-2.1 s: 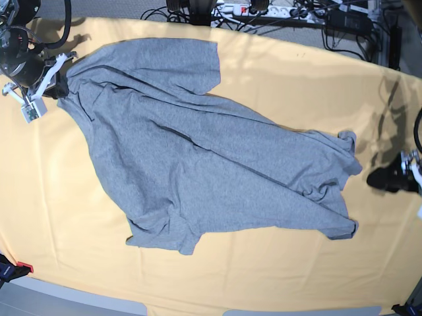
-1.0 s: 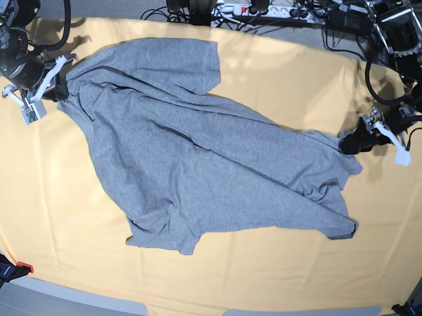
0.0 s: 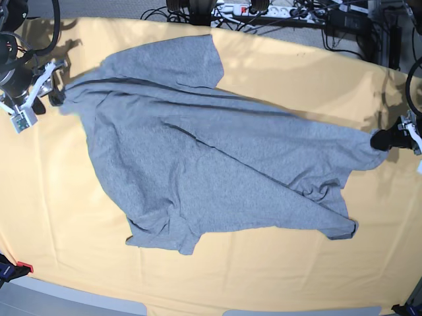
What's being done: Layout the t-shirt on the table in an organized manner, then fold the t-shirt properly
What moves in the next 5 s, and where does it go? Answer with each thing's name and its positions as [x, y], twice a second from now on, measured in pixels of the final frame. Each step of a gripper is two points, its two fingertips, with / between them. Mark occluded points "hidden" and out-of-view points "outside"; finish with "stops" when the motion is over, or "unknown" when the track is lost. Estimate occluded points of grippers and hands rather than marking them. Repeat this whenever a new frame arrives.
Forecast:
grey t-shirt: [204, 151] [204, 151] [204, 151] [204, 151] [204, 151] [203, 149] [201, 140] [201, 127] [202, 119] stops
robot's left gripper: [376, 145]/[375, 145] [375, 145]/[374, 145] [375, 145]/[374, 145] [375, 145]/[374, 145] [375, 145]/[374, 145] [376, 154]/[375, 154] [355, 133]/[354, 131] [352, 95]/[351, 92] [375, 95]/[375, 93] [363, 90]/[362, 87] [378, 104]/[365, 79]
robot's right gripper: [66, 104]/[50, 114] [94, 65]/[79, 76] [114, 71]/[97, 75] [113, 74]/[96, 75] [117, 76]/[101, 77] [110, 66]/[107, 67] [86, 60]/[84, 62] [84, 27]/[82, 29] [75, 16]/[73, 18] [75, 16]/[73, 19] [83, 6]/[65, 30]

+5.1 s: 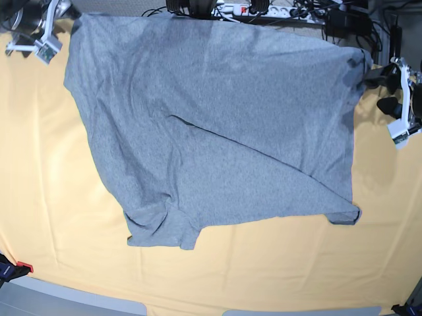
grey t-shirt: [205, 117] [205, 117] [205, 117] [205, 117] [205, 117] [205, 117] [205, 117] [206, 117] [206, 120] [205, 124] [202, 127]
robot's left gripper: [378, 104]/[365, 80] [403, 157]/[385, 139] [396, 150]/[379, 140] [397, 150]/[380, 140] [397, 150]/[380, 140] [397, 150]/[380, 140] [397, 150]/[380, 140] [397, 150]/[380, 140] [398, 156]/[380, 146] [402, 165]/[383, 155] [397, 199]/[376, 195]
robot's right gripper: [81, 14]/[62, 37] [78, 129]/[52, 152] [89, 183]/[69, 191] [120, 179]/[101, 183] [133, 182]/[128, 184] [142, 175]/[135, 179] [127, 177]/[112, 181] [145, 182]/[143, 183] [119, 192]/[117, 192] [81, 205]/[79, 206] [68, 204]/[66, 205]

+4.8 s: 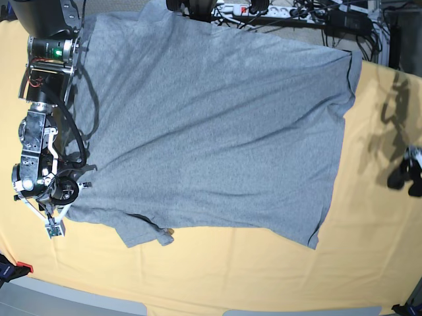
grey t-shirt: [202, 126] [201, 127] [200, 127] [200, 127] [199, 129] [196, 138] [191, 144] stops
robot's left gripper: [409, 191]/[389, 183] [379, 202]/[361, 205] [337, 220]/[321, 224] [314, 216]/[293, 216] [304, 216]/[303, 216] [312, 258]/[311, 259] [310, 270]/[309, 270] [320, 259]/[301, 260] [327, 251]/[312, 250] [337, 228]/[329, 227] [356, 211]/[349, 211]
robot's right gripper: [67, 206]/[65, 206] [64, 202]/[62, 203] [62, 199]/[60, 200] [62, 199]/[60, 199] [63, 201]/[62, 202] [64, 209]/[62, 209] [54, 224]/[52, 225] [54, 219]/[32, 221] [51, 218]/[30, 219] [47, 149]/[29, 153] [71, 109]/[53, 110]

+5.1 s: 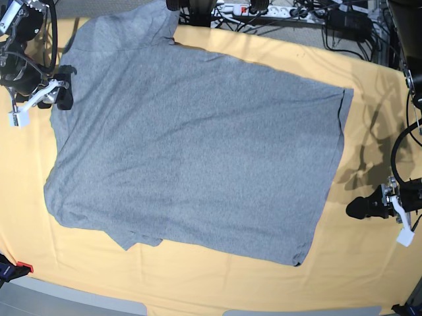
grey t-shirt: [190, 142] [190, 142] [187, 142] [181, 140] [178, 139] stops
robot's left gripper: [357, 211]/[350, 211] [362, 211]/[354, 211] [362, 211]/[354, 211] [362, 211]/[354, 211] [366, 211]/[358, 211] [378, 199]/[371, 199] [403, 210]/[396, 211] [404, 162]/[398, 163] [383, 113]/[374, 110] [355, 98]/[348, 96] [346, 84]/[337, 77]
robot's right gripper: [70, 110]/[51, 110] [72, 111]/[59, 111] [62, 107]/[60, 107] [38, 101]/[36, 100] [35, 102]/[34, 101] [32, 111]/[30, 110] [34, 116]/[16, 114] [39, 78]/[23, 78] [43, 55]/[27, 56] stops

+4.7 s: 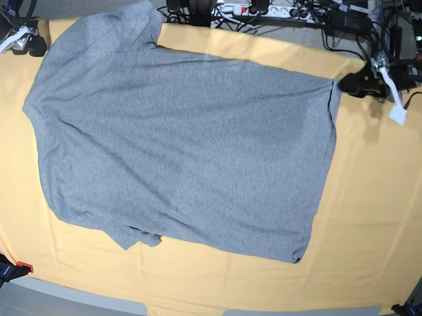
robot's left gripper: [349, 89]/[341, 85] [339, 83]/[330, 77] [329, 83]/[319, 77] [326, 83]/[325, 82] [325, 83]/[324, 83] [325, 84]/[324, 83] [325, 84]/[324, 83] [325, 83]/[324, 83] [325, 83]/[324, 83] [324, 82]/[323, 82] [329, 81]/[328, 81]
robot's right gripper: [43, 56]/[27, 56] [43, 56]/[27, 57] [43, 56]/[27, 57] [49, 47]/[33, 49] [54, 42]/[36, 45] [55, 53]/[38, 53] [55, 53]/[39, 51] [59, 48]/[46, 45] [72, 42]/[61, 41] [71, 45]/[66, 45] [67, 48]/[67, 48]

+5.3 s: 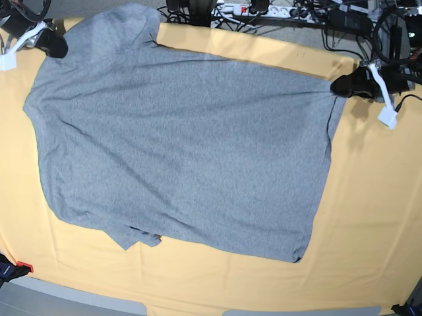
grey t-shirt: [176, 139] [175, 134] [177, 129] [182, 124] [184, 119] [183, 120] [177, 130] [173, 137] [173, 139] [174, 143] [174, 147]
robot's left gripper: [336, 90]/[336, 89] [332, 81]/[331, 80] [344, 84]/[343, 83] [354, 62]/[353, 60] [357, 53]/[356, 52] [356, 51]/[355, 50] [348, 83]/[347, 82] [352, 106]/[351, 105] [352, 115]/[351, 114] [321, 120]/[320, 119] [330, 130]/[329, 128]
robot's right gripper: [63, 58]/[62, 58] [54, 43]/[53, 43] [49, 31]/[48, 31] [49, 26]/[48, 26] [51, 19]/[50, 19] [46, 22]/[45, 23] [43, 44]/[42, 45] [41, 65]/[40, 65] [54, 78]/[53, 78] [45, 90]/[44, 91] [42, 104]/[41, 104]

